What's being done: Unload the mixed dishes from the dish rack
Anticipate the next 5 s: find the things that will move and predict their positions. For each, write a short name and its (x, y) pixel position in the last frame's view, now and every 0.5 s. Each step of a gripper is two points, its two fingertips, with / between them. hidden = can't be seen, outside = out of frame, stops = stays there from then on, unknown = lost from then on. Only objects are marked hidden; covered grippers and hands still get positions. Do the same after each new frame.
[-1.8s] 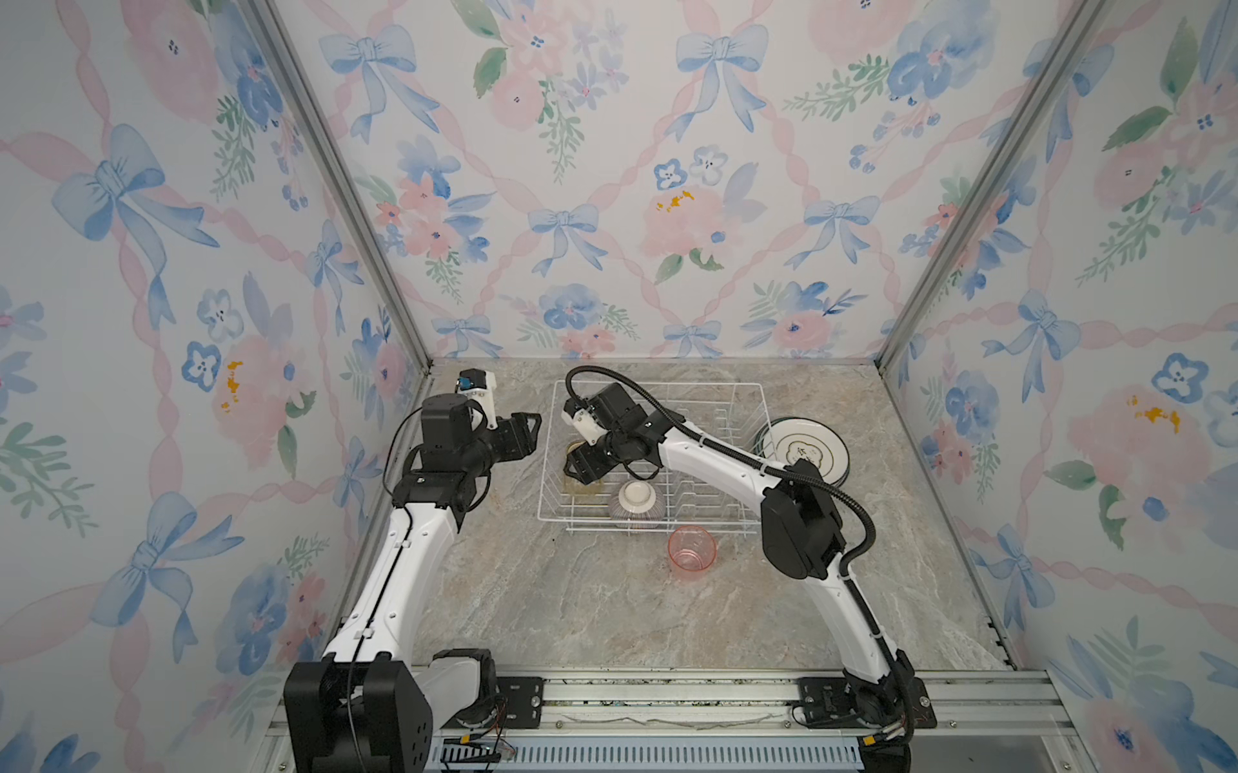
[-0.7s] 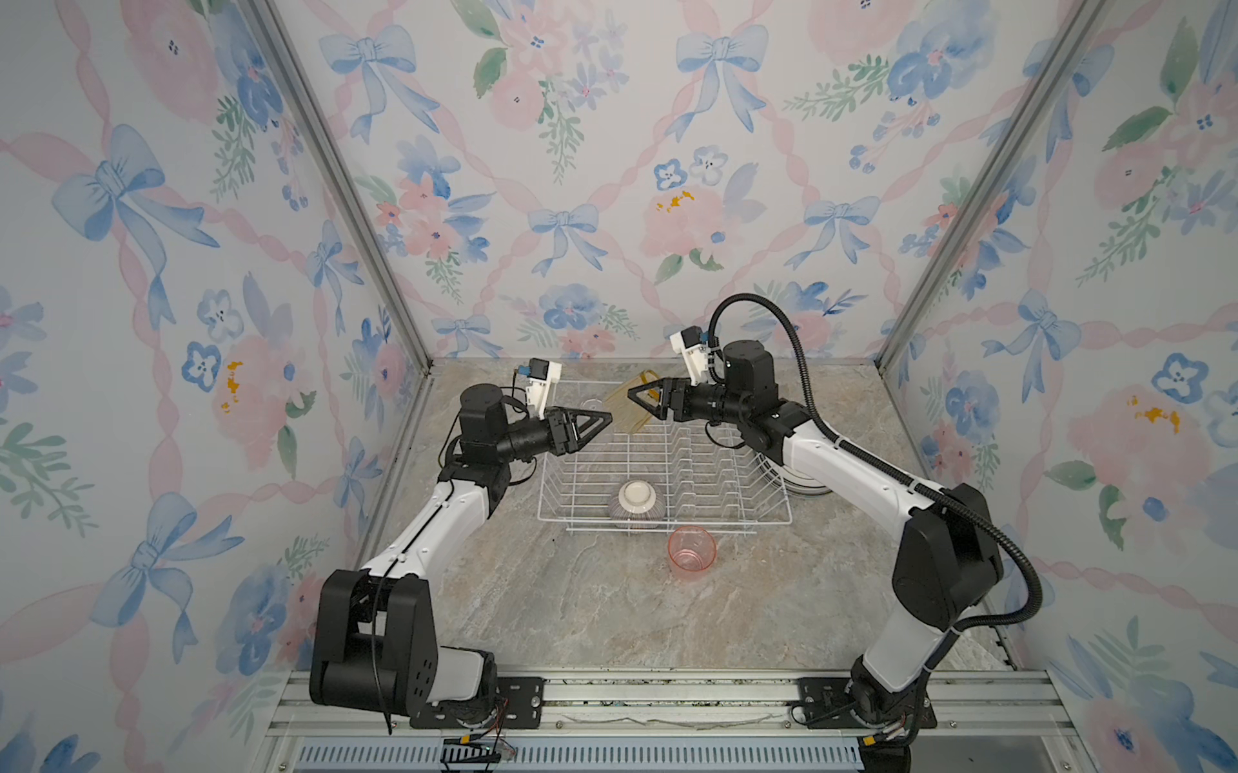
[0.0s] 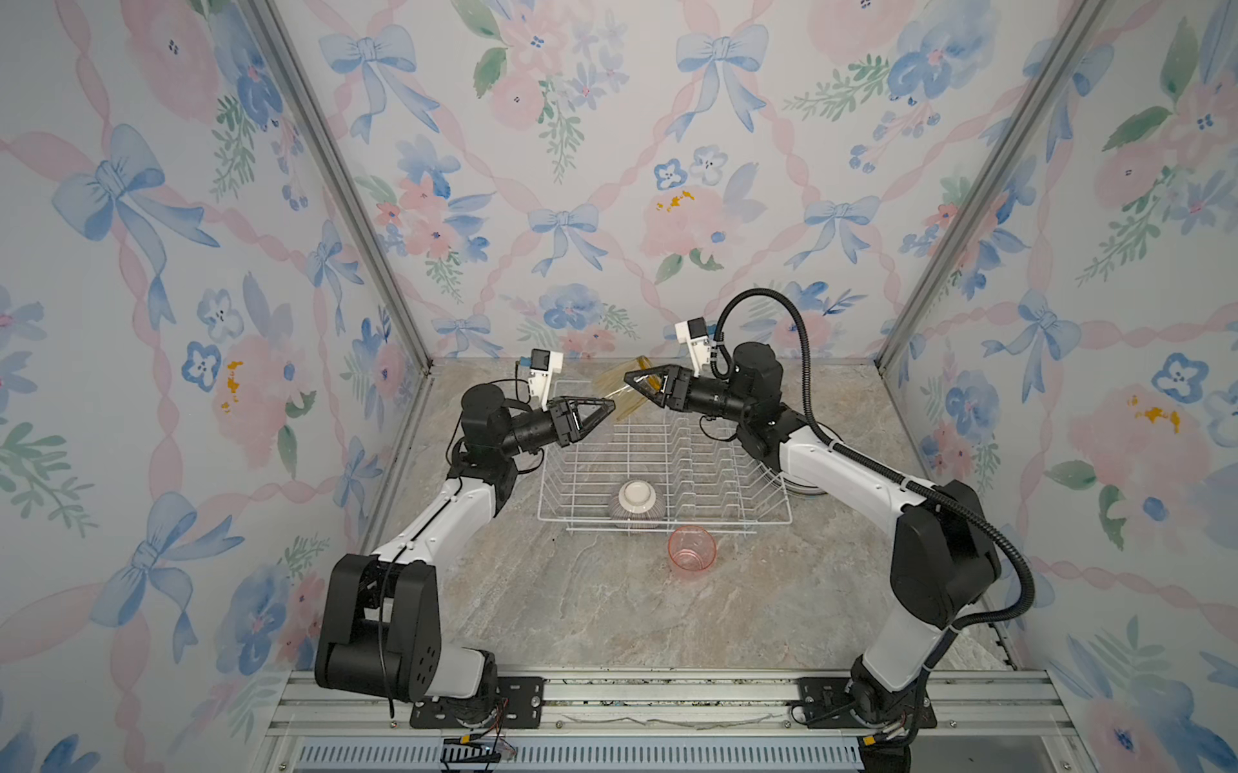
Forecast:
yellow glass cup: (629, 394) (620, 390) (627, 413) (642, 453) (646, 495) (632, 539) (630, 554) (635, 551) stops
robot's left gripper: (608, 405)/(613, 406) (610, 401)/(611, 401) (610, 401)/(610, 401) (626, 428)/(627, 428) (641, 528)/(641, 528) (643, 570)/(644, 571) (652, 576)/(653, 577) (652, 567)/(653, 568) stops
robot's right gripper: (627, 377)/(638, 380) (619, 376)/(627, 381) (616, 379)/(630, 385) (656, 379)/(688, 375) (678, 386)/(713, 381) (687, 390)/(722, 386) (692, 393)/(727, 389) stops

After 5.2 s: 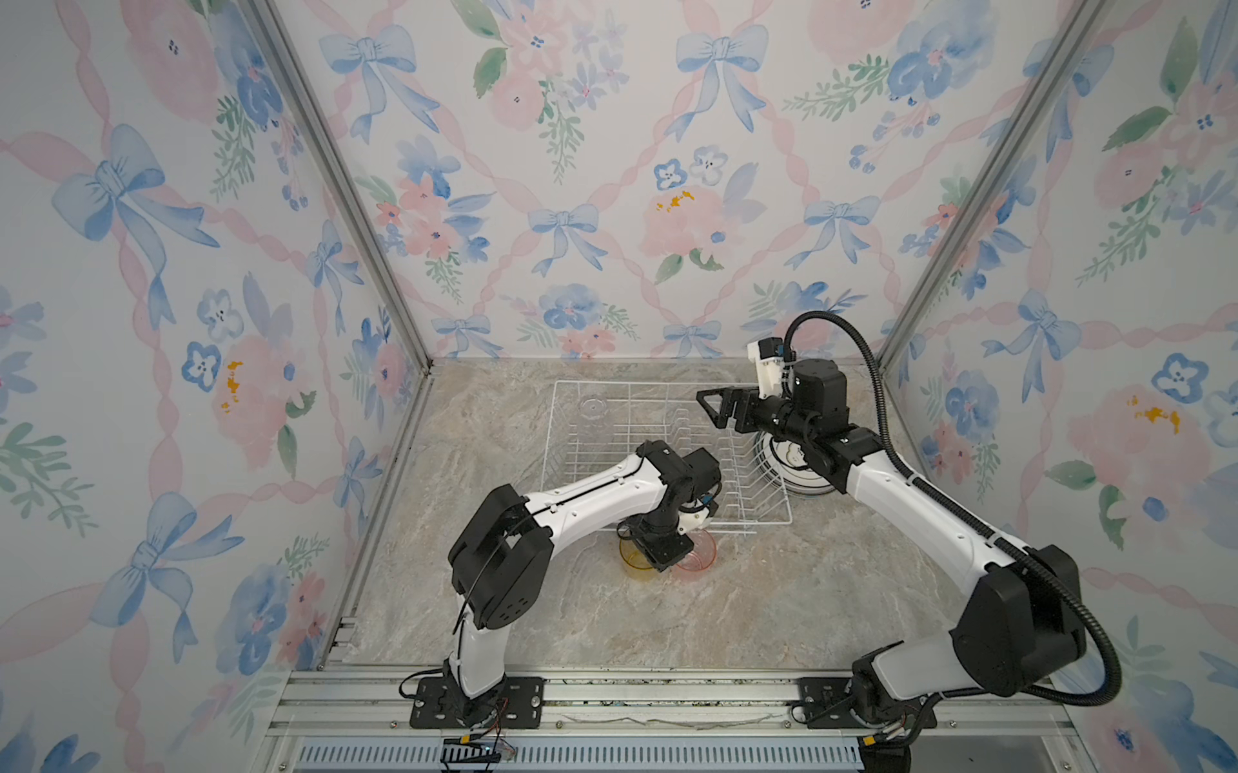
clear glass cup: (594, 415) (594, 415) (594, 415) (594, 415) (594, 415) (594, 415) (596, 418) (612, 421) (643, 393) (640, 384) (634, 375)
robot's left gripper: (655, 560)/(662, 570) (658, 522)/(668, 531) (581, 434)/(599, 437) (550, 416)/(569, 416) (542, 415)/(560, 415) (539, 414)/(557, 414) (542, 418)/(559, 417) (564, 423)/(580, 422) (590, 412)/(602, 410) (608, 399)/(616, 397) (609, 392)/(616, 391)
robot's right gripper: (699, 394)/(734, 393) (699, 394)/(733, 392) (626, 391)/(661, 383) (580, 417)/(615, 403) (573, 414)/(610, 400) (573, 421)/(609, 407) (578, 418)/(605, 407) (601, 421)/(628, 412) (639, 381)/(663, 380) (642, 373)/(660, 377) (639, 362)/(653, 368)

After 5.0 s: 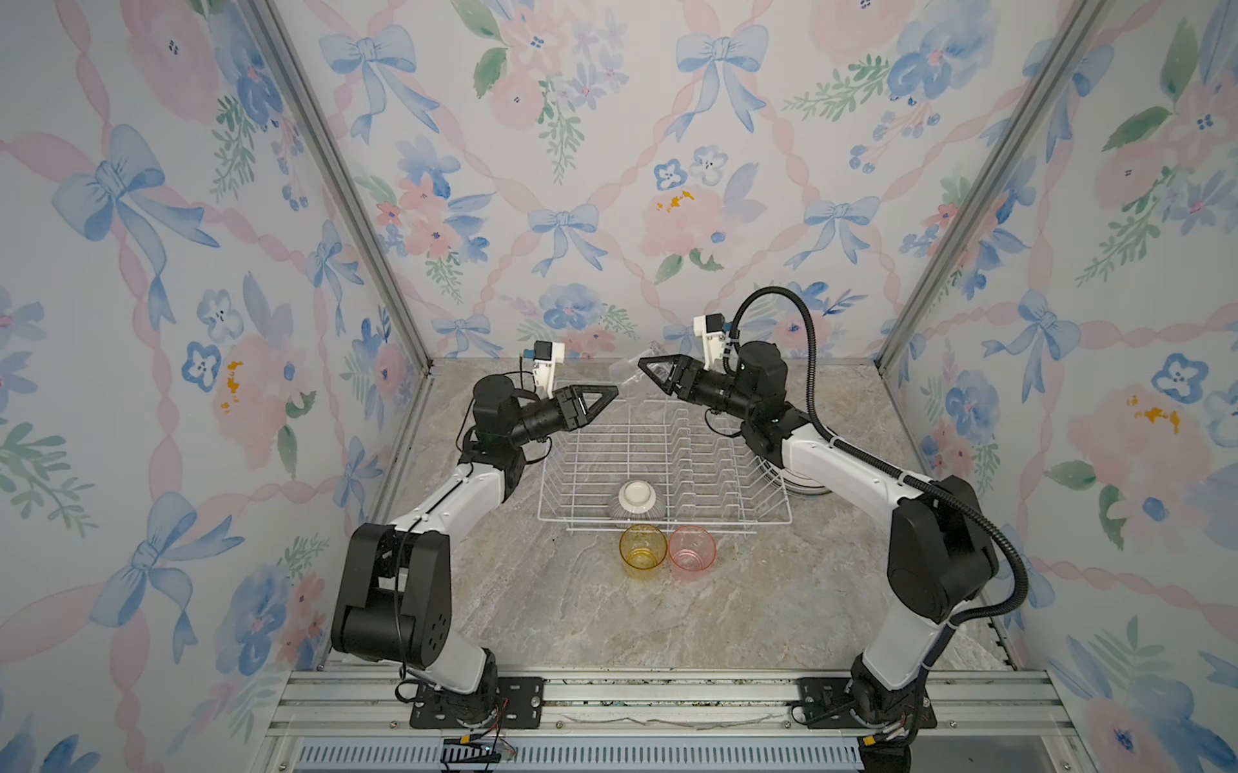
clear glass cup: (634, 375) (621, 379) (616, 380) (613, 383) (607, 412) (595, 464) (599, 527) (601, 553) stops
robot's left gripper: (609, 393)/(616, 391) (612, 388)/(616, 387) (614, 388)/(614, 388) (614, 394)/(614, 394) (620, 409)/(621, 409) (604, 463)/(606, 463) (598, 530)/(599, 530) (600, 557)/(601, 558) (615, 568)/(615, 569) stops
robot's right gripper: (640, 362)/(653, 368) (626, 368)/(638, 375) (621, 366)/(630, 375) (622, 362)/(636, 372) (652, 364)/(683, 364) (665, 386)/(702, 381) (676, 394)/(713, 389) stops

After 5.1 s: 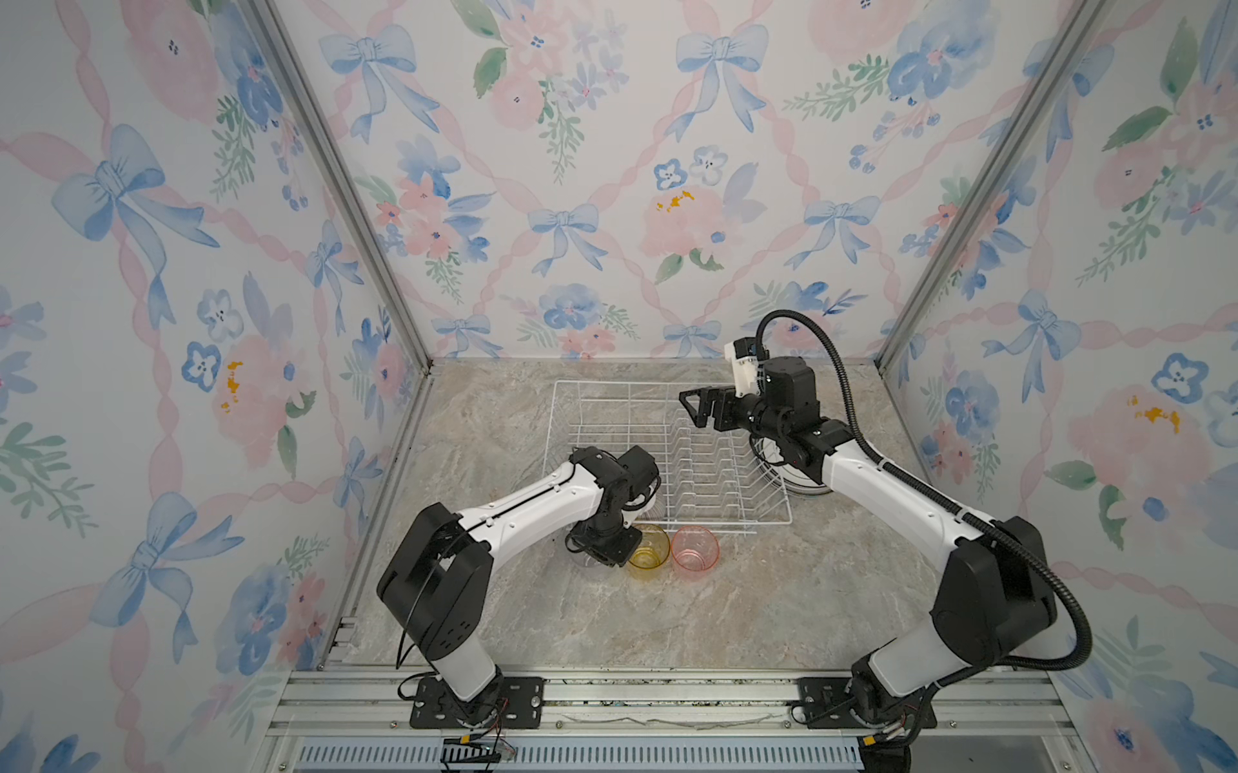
robot's left gripper: (610, 563)/(611, 563) (607, 560)/(616, 565) (605, 548)/(616, 554) (602, 492)/(615, 497) (581, 449)/(594, 450) (590, 452)/(601, 453) (591, 460)/(601, 460) (592, 460)/(602, 461) (593, 464)/(604, 465) stops
robot's right gripper: (680, 396)/(717, 392) (681, 396)/(717, 392) (679, 399)/(716, 395) (669, 432)/(706, 419) (633, 487)/(670, 461) (622, 502)/(654, 478) (625, 505)/(654, 484) (626, 504)/(648, 488) (627, 503)/(644, 489) (636, 498)/(654, 487) (632, 484)/(659, 471)

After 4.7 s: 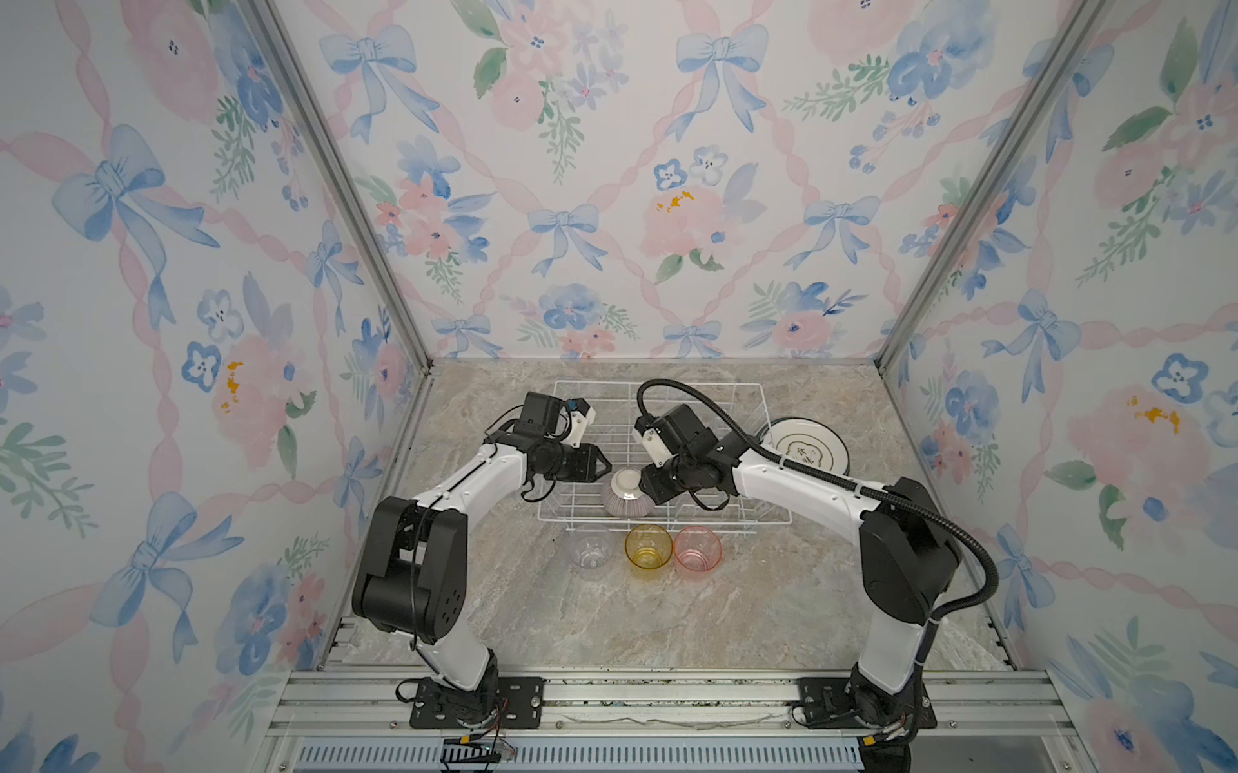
robot's right gripper: (641, 487)/(654, 480) (621, 488)/(650, 470) (613, 490)/(642, 470) (611, 487)/(637, 469) (612, 484)/(631, 470) (613, 481)/(632, 469) (627, 468)/(645, 461) (629, 466)/(646, 457) (615, 480)/(643, 461) (609, 499)/(635, 477) (607, 501)/(629, 480)

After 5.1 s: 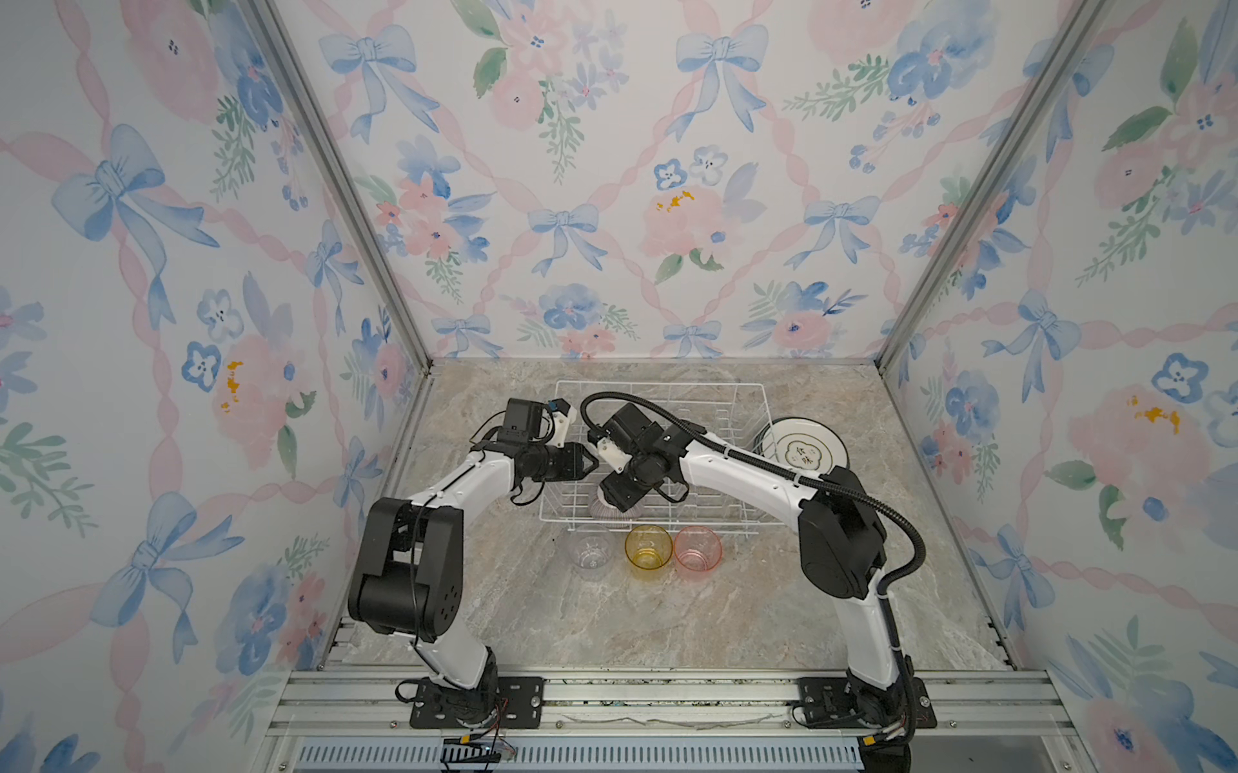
robot's left gripper: (584, 465)/(598, 464) (584, 465)/(597, 464) (584, 464)/(597, 463) (584, 463)/(598, 462) (585, 462)/(600, 462) (596, 473)/(623, 477) (603, 461)/(631, 470) (604, 467)/(625, 475) stops
robot's right gripper: (607, 501)/(628, 481) (607, 500)/(626, 481) (608, 498)/(625, 481) (614, 493)/(625, 482) (605, 496)/(634, 470) (638, 464)/(672, 443) (642, 467)/(676, 447) (658, 450)/(694, 433) (657, 451)/(692, 434) (656, 452)/(691, 434) (648, 450)/(671, 446)

